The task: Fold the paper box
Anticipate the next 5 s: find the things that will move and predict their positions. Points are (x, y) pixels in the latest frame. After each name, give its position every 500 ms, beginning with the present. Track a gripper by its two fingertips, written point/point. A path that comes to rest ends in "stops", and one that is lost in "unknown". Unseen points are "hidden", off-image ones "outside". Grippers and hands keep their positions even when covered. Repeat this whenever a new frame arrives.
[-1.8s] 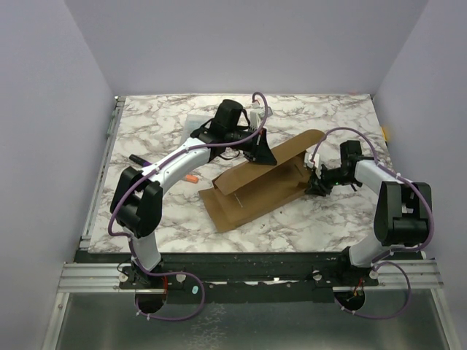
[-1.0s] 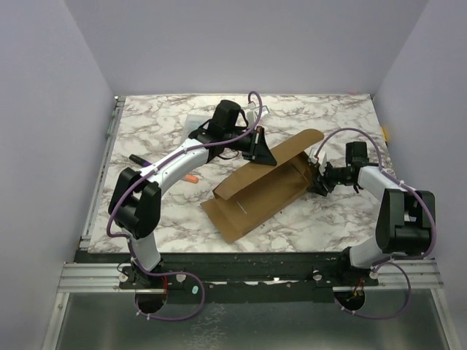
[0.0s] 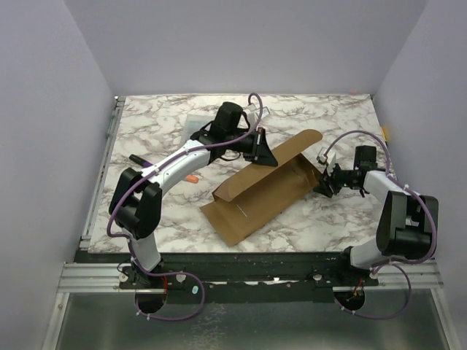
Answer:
robot's left gripper: (277, 163)/(277, 163) (279, 166)/(279, 166) (276, 162)/(276, 162) (272, 157)/(272, 157) (271, 156)/(271, 156) (272, 157)/(272, 157) (273, 157)/(273, 157) (272, 156)/(272, 156) (272, 156)/(272, 156) (271, 157)/(271, 157) (268, 156)/(268, 156)
robot's right gripper: (314, 189)/(319, 180) (312, 187)/(316, 182) (312, 185)/(315, 180) (308, 184)/(311, 179) (308, 183)/(311, 178) (308, 183)/(311, 178) (307, 184)/(311, 178) (308, 186)/(312, 180) (314, 180)/(318, 175) (315, 181)/(319, 176) (321, 182)/(326, 176)

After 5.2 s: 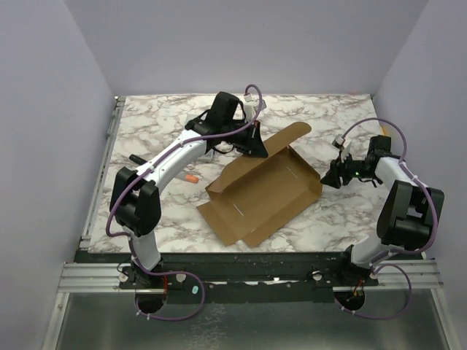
brown cardboard box: (261, 188) (262, 188) (262, 189) (258, 189) (255, 187) (253, 185) (251, 183) (251, 181) (249, 179) stops
robot's left gripper: (267, 155)/(267, 155) (267, 155)/(267, 155) (268, 156)/(268, 156) (266, 158)/(266, 158) (266, 158)/(266, 158) (266, 159)/(266, 159) (266, 158)/(266, 158) (265, 155)/(265, 155) (259, 151)/(259, 151) (261, 147)/(261, 147) (264, 151)/(264, 151)
robot's right gripper: (321, 181)/(327, 174) (321, 179)/(326, 171) (313, 210)/(312, 186) (303, 211)/(298, 192) (300, 197)/(299, 187) (294, 194)/(293, 185) (293, 195)/(292, 189) (293, 196)/(292, 193) (290, 191)/(290, 189) stops

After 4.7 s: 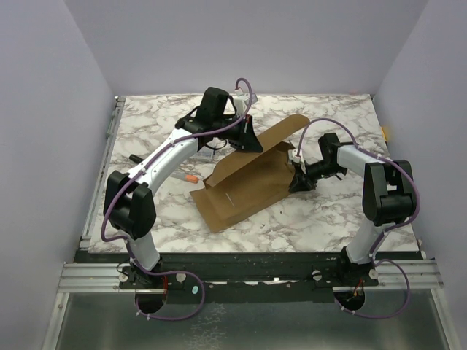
brown cardboard box: (249, 175) (251, 176) (252, 178) (253, 179) (254, 182) (256, 187) (259, 187) (259, 187) (263, 185) (266, 184) (269, 183)
robot's left gripper: (262, 148)/(262, 148) (265, 152)/(265, 152) (265, 156)/(265, 156) (266, 157)/(266, 157) (267, 159)/(267, 159) (263, 155)/(263, 155) (261, 155)/(261, 155) (261, 154)/(261, 154) (264, 148)/(264, 148) (267, 140)/(267, 140) (261, 141)/(261, 141)
robot's right gripper: (290, 190)/(290, 189) (289, 190)/(289, 188) (290, 190)/(290, 187) (292, 188)/(293, 184) (294, 193)/(295, 186) (301, 196)/(302, 184) (310, 170)/(318, 160) (305, 166)/(307, 164) (310, 154)/(310, 154) (313, 154)/(313, 154) (314, 156)/(314, 156)

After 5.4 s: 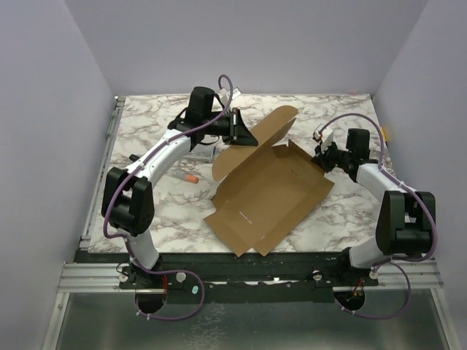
robot's left gripper: (257, 142)/(257, 142) (255, 139)/(255, 139) (265, 134)/(265, 134) (270, 135)/(270, 135) (272, 136)/(272, 136) (270, 141)/(270, 141) (269, 144)/(269, 144) (269, 144)/(269, 144) (271, 146)/(271, 146) (271, 148)/(271, 148) (274, 144)/(274, 144)
robot's right gripper: (312, 159)/(312, 159) (309, 155)/(310, 155) (303, 154)/(303, 154) (299, 162)/(300, 160) (296, 166)/(298, 161) (301, 161)/(305, 155) (301, 153)/(306, 148) (309, 158)/(317, 150) (313, 160)/(315, 158) stops

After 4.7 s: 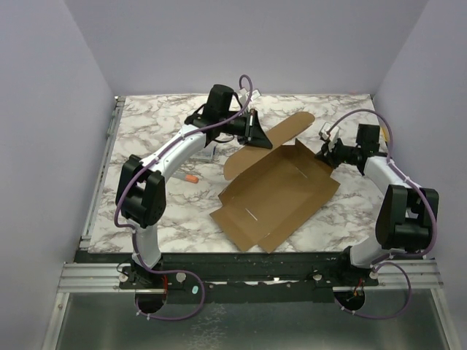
brown cardboard box: (274, 185) (275, 184) (274, 185) (274, 186) (276, 182) (275, 180) (275, 181) (276, 180) (275, 176) (269, 177) (262, 176)
robot's left gripper: (272, 145)/(272, 145) (275, 142)/(275, 142) (275, 142)/(275, 142) (272, 143)/(273, 143) (274, 137)/(274, 137) (274, 132)/(274, 132) (275, 132)/(275, 132) (276, 130)/(276, 130) (278, 124)/(278, 124) (268, 124)/(270, 124) (260, 122)/(260, 122)
robot's right gripper: (315, 156)/(316, 155) (310, 159)/(311, 158) (310, 163)/(310, 163) (311, 166)/(311, 165) (310, 160)/(311, 159) (307, 164)/(307, 163) (307, 164)/(307, 164) (306, 166)/(306, 165) (306, 163)/(306, 162) (306, 161)/(306, 160) (296, 159)/(297, 159)

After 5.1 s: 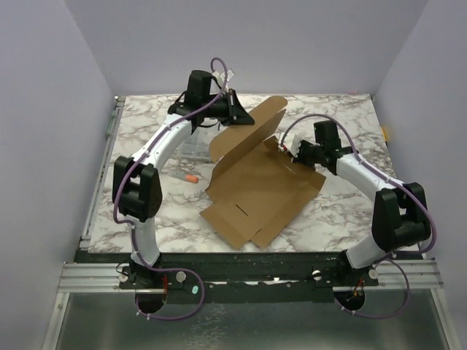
brown cardboard box: (260, 176) (260, 176) (260, 177) (260, 177) (260, 176) (261, 176) (262, 180) (263, 185) stops
robot's left gripper: (252, 120)/(252, 120) (236, 121)/(236, 121) (247, 120)/(248, 120) (247, 131)/(247, 131) (252, 134)/(252, 134) (256, 128)/(256, 128) (256, 137)/(256, 137) (262, 144)/(262, 144) (265, 141)/(265, 141) stops
robot's right gripper: (294, 157)/(295, 156) (291, 152)/(291, 151) (293, 151)/(293, 150) (301, 146)/(301, 146) (298, 148)/(298, 147) (297, 149)/(297, 149) (297, 151)/(297, 151) (299, 155)/(299, 155) (296, 161)/(296, 160) (290, 168)/(290, 168) (291, 170)/(291, 169)

